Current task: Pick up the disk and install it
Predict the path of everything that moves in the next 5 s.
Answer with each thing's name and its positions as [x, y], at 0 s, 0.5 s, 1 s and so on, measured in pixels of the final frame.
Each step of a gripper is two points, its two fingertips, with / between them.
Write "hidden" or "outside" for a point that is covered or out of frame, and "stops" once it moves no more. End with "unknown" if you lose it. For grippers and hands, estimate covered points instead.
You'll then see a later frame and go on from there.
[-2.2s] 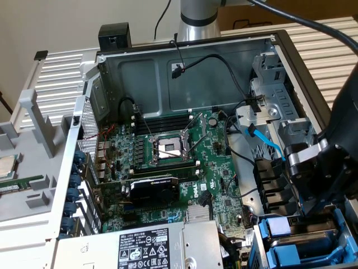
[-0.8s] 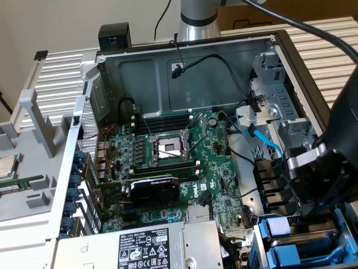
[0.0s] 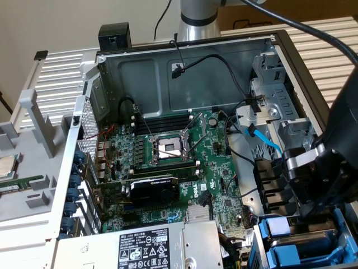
black robot gripper: [301, 217]/[304, 219] [301, 217]/[304, 219] [301, 217]/[304, 219] [302, 216]/[305, 218] [305, 210]/[309, 212] [307, 208]/[311, 210] [308, 208]/[312, 210] [309, 208]/[313, 210] [310, 208]/[313, 209] [312, 207]/[315, 209] [317, 205]/[321, 207]

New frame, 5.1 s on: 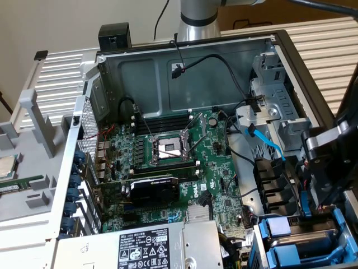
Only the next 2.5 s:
black robot gripper: [318, 205]/[322, 207] [319, 203]/[323, 205] [320, 200]/[324, 202] [321, 196]/[325, 198] [320, 192]/[324, 194] [319, 190]/[323, 192]

